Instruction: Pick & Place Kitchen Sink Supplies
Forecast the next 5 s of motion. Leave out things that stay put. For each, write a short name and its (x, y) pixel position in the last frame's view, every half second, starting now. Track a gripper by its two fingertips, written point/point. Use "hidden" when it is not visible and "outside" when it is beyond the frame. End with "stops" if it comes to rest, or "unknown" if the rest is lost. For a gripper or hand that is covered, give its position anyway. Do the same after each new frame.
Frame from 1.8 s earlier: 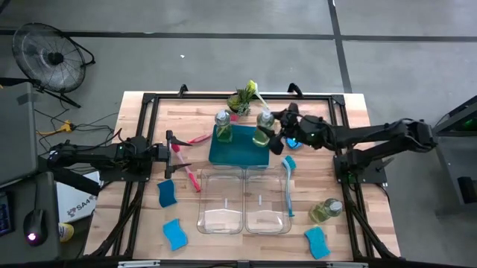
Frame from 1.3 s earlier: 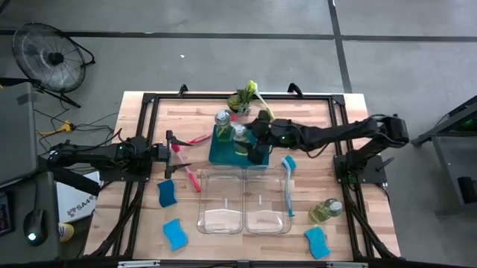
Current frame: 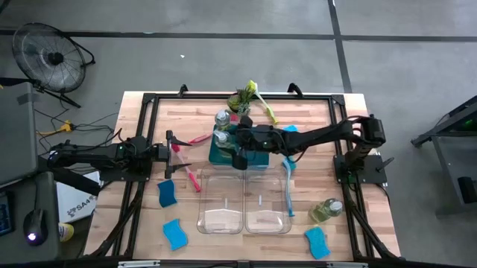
robot's right gripper: (219, 147)/(222, 133) (212, 145)/(216, 132) (212, 145)/(216, 132) (212, 145)/(216, 132) (212, 145)/(216, 131) (213, 144)/(218, 129) (211, 152)/(217, 133) (217, 152)/(222, 133) (233, 151)/(239, 133) (252, 152)/(259, 134) (278, 162)/(286, 150)

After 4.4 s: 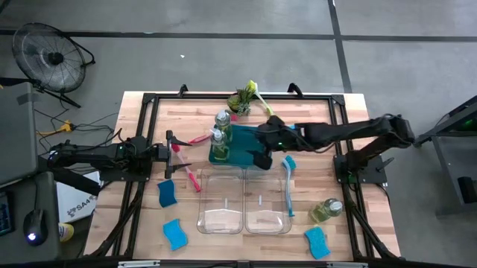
robot's right gripper: (248, 151)/(255, 133) (273, 161)/(281, 146) (294, 168)/(299, 156) (316, 180)/(317, 164) (336, 179)/(333, 162) (345, 188)/(340, 171) (369, 206)/(354, 191) (358, 218)/(342, 202) (348, 220)/(334, 201) (342, 225)/(330, 206) (338, 226)/(328, 206)

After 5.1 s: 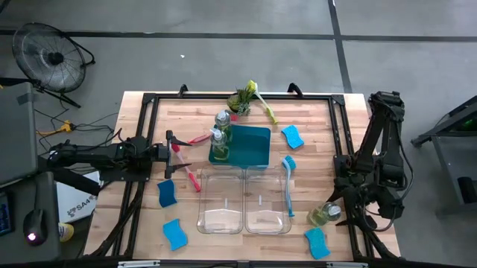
green soap pump bottle: (324, 214) (324, 214) (323, 214) (324, 215) (322, 212) (321, 210) (320, 206) (319, 198) (314, 176) (301, 157) (281, 142)
robot's right gripper: (336, 225)/(326, 205) (331, 229)/(321, 208) (326, 228)/(318, 210) (326, 226)/(319, 211) (322, 221)/(317, 207) (321, 219)/(316, 204) (319, 214)/(315, 199) (317, 207)/(313, 191) (309, 186)/(307, 169) (295, 159)/(296, 143) (275, 140)/(277, 125)

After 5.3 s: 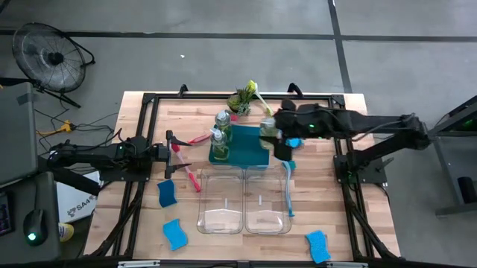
green soap pump bottle: (269, 133) (255, 129) (252, 130) (253, 135) (250, 137) (247, 139) (244, 141) (245, 143) (248, 144) stops
robot's right gripper: (259, 135)/(261, 121) (243, 130)/(248, 117) (242, 127)/(249, 116) (244, 134)/(249, 123) (235, 138)/(239, 127) (234, 139)/(238, 128) (235, 143)/(239, 131) (235, 145)/(239, 130) (247, 150)/(251, 134) (272, 158)/(277, 143) (285, 151)/(295, 141)

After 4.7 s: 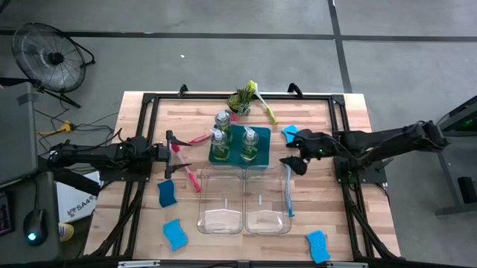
robot's right gripper: (280, 160)/(286, 146) (288, 145)/(300, 137) (294, 140)/(309, 138) (297, 147)/(312, 141) (289, 141)/(303, 134) (286, 139)/(300, 131) (285, 140)/(300, 136) (285, 140)/(300, 138) (289, 140)/(301, 138) (291, 141)/(300, 139) (294, 143)/(301, 141)

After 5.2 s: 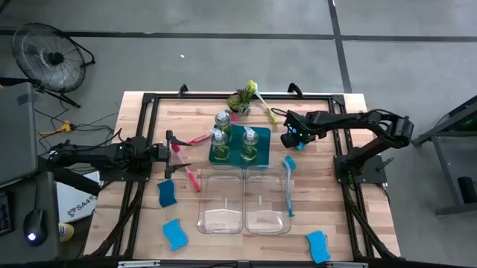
blue sponge: (297, 138) (297, 137) (296, 145) (287, 161) (277, 172) (268, 181) (260, 190) (261, 192) (264, 193) (266, 194) (268, 195)
robot's right gripper: (295, 142)/(301, 140) (295, 141)/(301, 140) (293, 153)/(298, 150) (285, 168)/(289, 165) (277, 177)/(281, 176) (269, 189)/(274, 187) (266, 197)/(269, 191) (267, 194)/(268, 187) (266, 196)/(269, 186) (265, 200)/(268, 185) (282, 197)/(289, 184)

